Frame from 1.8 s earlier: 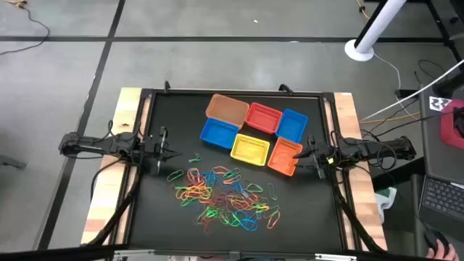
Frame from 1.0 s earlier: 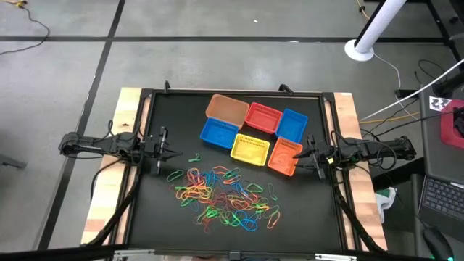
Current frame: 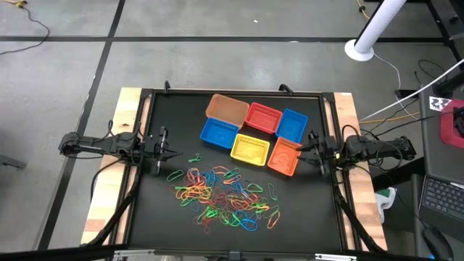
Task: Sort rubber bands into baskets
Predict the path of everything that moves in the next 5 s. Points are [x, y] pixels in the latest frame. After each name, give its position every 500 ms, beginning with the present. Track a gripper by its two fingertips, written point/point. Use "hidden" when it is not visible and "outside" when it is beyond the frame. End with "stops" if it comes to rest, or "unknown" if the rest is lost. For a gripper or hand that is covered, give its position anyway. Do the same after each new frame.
robot's right gripper: [296, 156]/[295, 149] [296, 154]/[295, 147] [288, 155]/[287, 147] [277, 177]/[275, 170] [271, 189]/[268, 183] [269, 185]/[267, 178] [270, 189]/[268, 182] [271, 190]/[269, 184] [267, 189]/[266, 188] [270, 176]/[270, 176] [283, 145]/[283, 145]

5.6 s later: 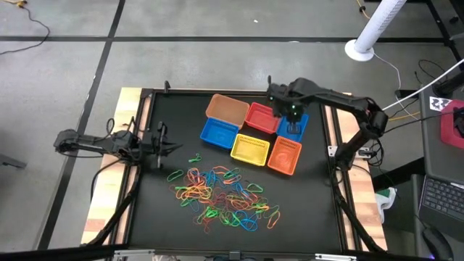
small twisted green rubber band: [195, 158] [195, 158] [195, 158] [195, 158] [196, 158] [202, 155] [217, 144] [224, 137] stops
robot's left gripper: [183, 145]/[183, 145] [190, 144]/[190, 144] [202, 151]/[202, 153] [192, 155]/[194, 162] [191, 158]/[192, 163] [198, 156]/[198, 156] [217, 142]/[217, 143] [223, 134]/[223, 134] stops
robot's right gripper: [293, 120]/[293, 119] [290, 118]/[291, 111] [289, 118]/[290, 112] [289, 118]/[290, 112] [289, 118]/[290, 112] [272, 123]/[273, 117] [240, 128]/[238, 121] [229, 139]/[228, 131] [227, 137]/[228, 129] [225, 148]/[225, 140] [225, 143]/[225, 142]

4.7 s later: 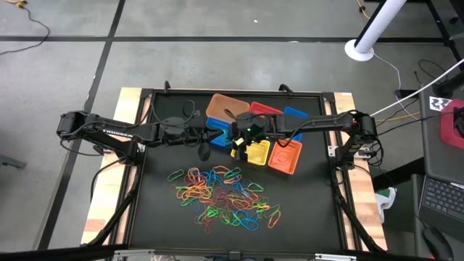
small twisted green rubber band: [225, 136] [226, 136] hidden hidden hidden [291, 125] [290, 131] [290, 132] [290, 132] [290, 132] hidden
green rubber band: [175, 175] [175, 175] [175, 175] [175, 175] [175, 175] [175, 175] [175, 175] hidden hidden [205, 168] [213, 156]
robot's left gripper: [224, 131]/[224, 132] [224, 132]/[224, 133] [222, 131]/[224, 138] [216, 139]/[218, 145] [204, 153]/[206, 159] [198, 157]/[200, 164] [179, 166]/[181, 172] [178, 169]/[180, 175] [179, 170]/[179, 171] [196, 170]/[196, 170] [219, 151]/[219, 151]
robot's right gripper: [225, 146]/[225, 141] [226, 143]/[226, 143] [242, 132]/[242, 132] [286, 118]/[286, 118] [292, 116]/[292, 116] [294, 120]/[296, 116] [292, 119]/[295, 115] [290, 118]/[292, 113] [277, 125]/[279, 120] [251, 136]/[251, 130] [238, 153]/[236, 146]

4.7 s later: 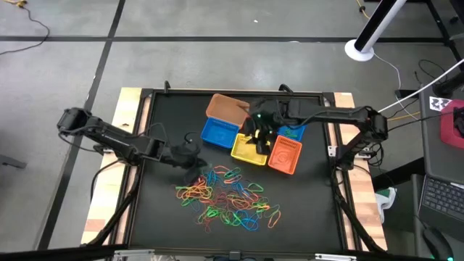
green rubber band: [205, 168] [219, 148] [221, 138] [222, 136] [222, 136] hidden hidden hidden [292, 125] stops
robot's left gripper: [208, 164]/[209, 164] [221, 143]/[221, 143] [222, 132]/[222, 132] [222, 132]/[222, 132] [222, 133]/[222, 133] [220, 135]/[221, 141] [217, 139]/[219, 145] [216, 142]/[218, 148] [212, 164]/[212, 170] [185, 186]/[186, 192] [176, 185]/[178, 191]
robot's right gripper: [246, 144]/[245, 137] [231, 152]/[231, 145] [224, 146]/[225, 139] [213, 145]/[215, 138] [219, 141]/[219, 141] [244, 133]/[244, 133] [281, 116]/[281, 115] [294, 119]/[294, 119] [289, 125]/[292, 121] stops

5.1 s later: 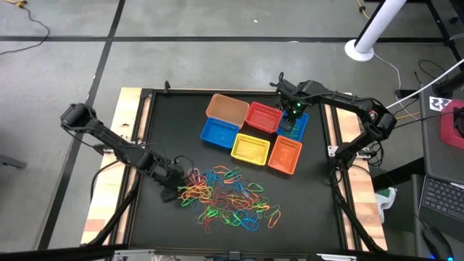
green rubber band: [182, 188] [183, 188] [194, 188] [209, 170] [216, 154] [217, 148] [217, 148] [217, 147] [219, 147] [231, 145] hidden
robot's left gripper: [176, 185]/[178, 191] [179, 188]/[179, 189] [193, 188]/[193, 188] [210, 164]/[210, 164] [215, 147]/[215, 148] [217, 143]/[217, 143] [217, 143]/[217, 143] [217, 143]/[217, 143] [217, 143]/[217, 144] [216, 148]/[216, 148] [216, 148]/[216, 149]
robot's right gripper: [286, 124]/[290, 118] [286, 124]/[290, 118] [271, 127]/[273, 123] [246, 137]/[245, 131] [235, 146]/[235, 138] [225, 154]/[225, 145] [220, 153]/[220, 144] [218, 151]/[218, 143] [218, 151]/[218, 150] [236, 140]/[236, 140] [274, 118]/[274, 118]

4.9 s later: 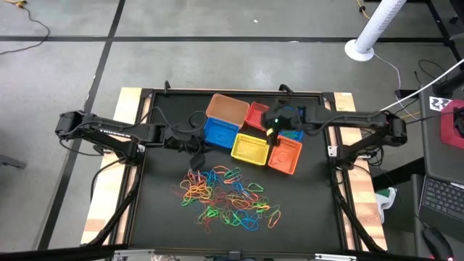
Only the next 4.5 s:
orange rubber band: [221, 170] [221, 170] [221, 170] [221, 170] [221, 170] [222, 170] [225, 162] [225, 149] [222, 141] [218, 134]
robot's left gripper: [216, 149]/[216, 149] [220, 150]/[220, 151] [221, 156]/[222, 161] [221, 160]/[222, 166] [220, 165]/[220, 171] [219, 170]/[219, 170] [229, 159]/[229, 160] [230, 137]/[230, 137] [223, 128]/[223, 128] [221, 126]/[222, 130]
robot's right gripper: [266, 121]/[266, 121] [290, 114]/[290, 114] [293, 116]/[295, 112] [292, 117]/[295, 111] [292, 117]/[295, 111] [289, 121]/[292, 115] [283, 130]/[285, 125] [279, 159]/[277, 152] [282, 188]/[280, 179] [281, 213]/[278, 205]

